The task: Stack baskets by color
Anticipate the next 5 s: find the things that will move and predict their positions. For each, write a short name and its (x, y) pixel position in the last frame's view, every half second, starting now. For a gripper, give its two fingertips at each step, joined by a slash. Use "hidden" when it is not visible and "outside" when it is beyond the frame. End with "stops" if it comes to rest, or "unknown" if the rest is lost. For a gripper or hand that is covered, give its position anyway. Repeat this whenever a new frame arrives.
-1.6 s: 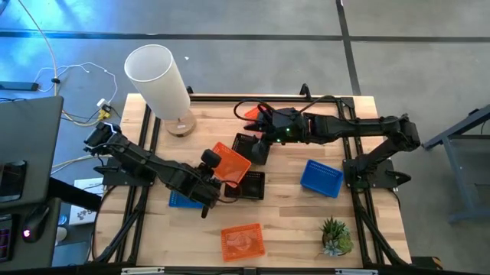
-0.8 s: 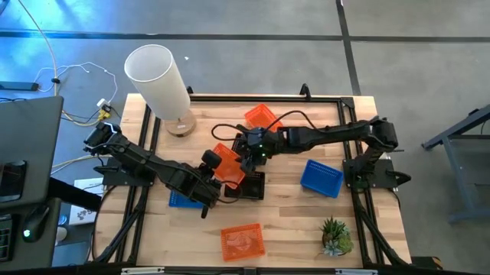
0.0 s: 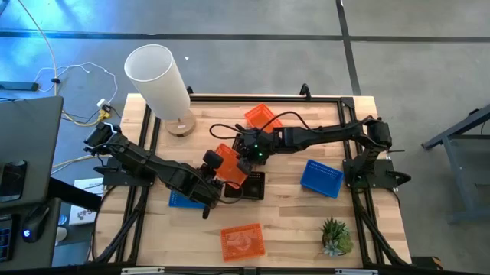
orange plastic basket: (230, 166) (234, 161) (238, 156) (242, 149) (249, 136) (257, 123) (262, 119) (266, 118) stops
robot's left gripper: (214, 171)/(214, 171) (216, 168)/(216, 168) (217, 168)/(214, 172) (220, 157)/(218, 163) (213, 157)/(212, 164) (206, 153)/(207, 160) stops
robot's right gripper: (237, 157)/(240, 152) (240, 156)/(240, 155) (241, 154)/(241, 154) (254, 142)/(254, 142) (262, 130)/(262, 130) (269, 117)/(269, 117) (273, 107)/(273, 107) (272, 109)/(272, 109) (284, 117)/(284, 117) (279, 113)/(279, 113) (273, 115)/(273, 115)

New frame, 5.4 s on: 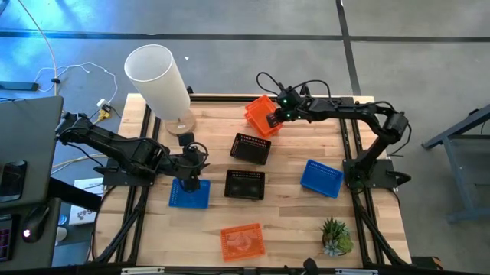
robot's right gripper: (274, 115)/(274, 115) (274, 116)/(274, 116) (274, 115)/(276, 115) (275, 111)/(279, 109) (267, 118)/(270, 116) (257, 152)/(258, 148) (258, 161)/(259, 156) (249, 145)/(251, 137) (251, 138)/(253, 131) (251, 145)/(253, 138) (254, 142)/(256, 135)

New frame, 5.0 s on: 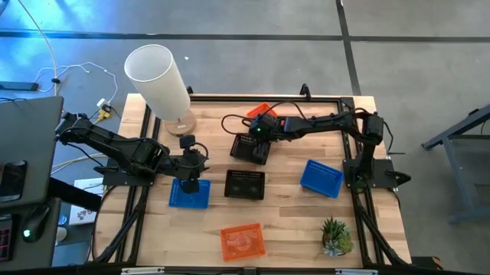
black plastic basket: (250, 149) (250, 149) (250, 148) (250, 146) (250, 152) (247, 171) (243, 177) (243, 181) stops
robot's left gripper: (208, 159)/(209, 167) (208, 159)/(209, 167) (208, 160)/(209, 167) (208, 160)/(209, 167) (208, 161)/(209, 168) (208, 161)/(209, 168) (208, 161)/(208, 168) (208, 161)/(209, 168) (208, 161)/(209, 168) (207, 161)/(208, 168) (199, 169)/(199, 176)
robot's right gripper: (253, 142)/(255, 135) (256, 143)/(257, 138) (257, 142)/(257, 141) (257, 136)/(257, 136) (257, 140)/(257, 140) (253, 160)/(253, 160) (250, 169)/(250, 169) (250, 172)/(250, 172) (251, 172)/(251, 172) (250, 172)/(251, 166) (247, 175)/(248, 168)

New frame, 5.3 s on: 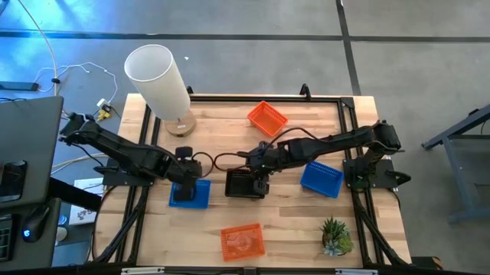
blue plastic basket: (190, 193) (190, 193) (189, 192) (190, 192) (190, 193) (193, 194) (200, 194) (204, 191) stops
robot's left gripper: (196, 173)/(195, 180) (186, 179)/(186, 186) (179, 178)/(178, 184) (182, 177)/(181, 184) (180, 176)/(180, 183) (182, 181)/(182, 182) (189, 182)/(189, 182) (191, 177)/(191, 177) (193, 174)/(193, 174) stops
robot's right gripper: (250, 175)/(251, 168) (253, 174)/(254, 167) (254, 174)/(255, 167) (254, 174)/(255, 167) (254, 174)/(255, 167) (254, 175)/(255, 168) (249, 176)/(250, 169) (241, 173)/(242, 165) (225, 169)/(225, 158) (222, 166)/(222, 154) (220, 175)/(219, 164)

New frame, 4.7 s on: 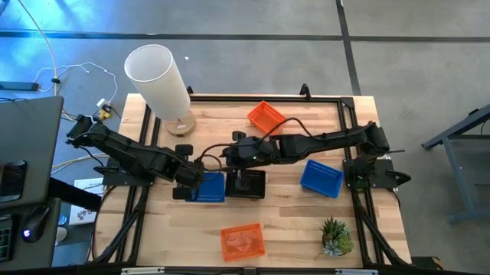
blue plastic basket: (205, 187) (207, 188) (204, 190) (202, 188) (202, 189) (206, 192) (212, 191) (214, 191) (219, 190) (230, 184) (244, 178)
robot's left gripper: (192, 172)/(192, 172) (195, 174)/(195, 174) (191, 176)/(191, 176) (188, 174)/(188, 174) (189, 174)/(189, 174) (194, 180)/(194, 180) (202, 176)/(202, 176) (202, 177)/(202, 177) (201, 176)/(200, 182) (199, 169)/(199, 177) (200, 163)/(200, 170)
robot's right gripper: (221, 170)/(221, 159) (219, 177)/(218, 166) (215, 177)/(215, 167) (211, 179)/(211, 168) (213, 179)/(214, 169) (216, 179)/(217, 168) (219, 178)/(219, 172) (219, 176)/(219, 176) (223, 176)/(223, 176) (232, 171)/(232, 171) (254, 165)/(254, 165)

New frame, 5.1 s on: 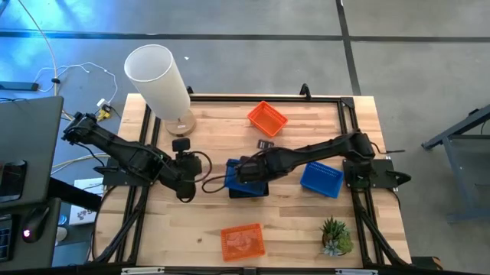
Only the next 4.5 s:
blue plastic basket: (247, 176) (252, 171) (257, 166) (272, 158) (298, 157) (317, 165) (321, 174) (318, 175) stops
robot's left gripper: (200, 162)/(200, 170) (198, 167)/(198, 174) (186, 166)/(187, 174) stops
robot's right gripper: (255, 163)/(255, 163) (259, 158)/(259, 158) (263, 155)/(263, 155) (285, 145)/(285, 145) (312, 148)/(312, 148) (329, 157)/(329, 157) (333, 167)/(333, 167) (330, 166)/(330, 166) (330, 168)/(330, 167) (326, 169)/(329, 165)

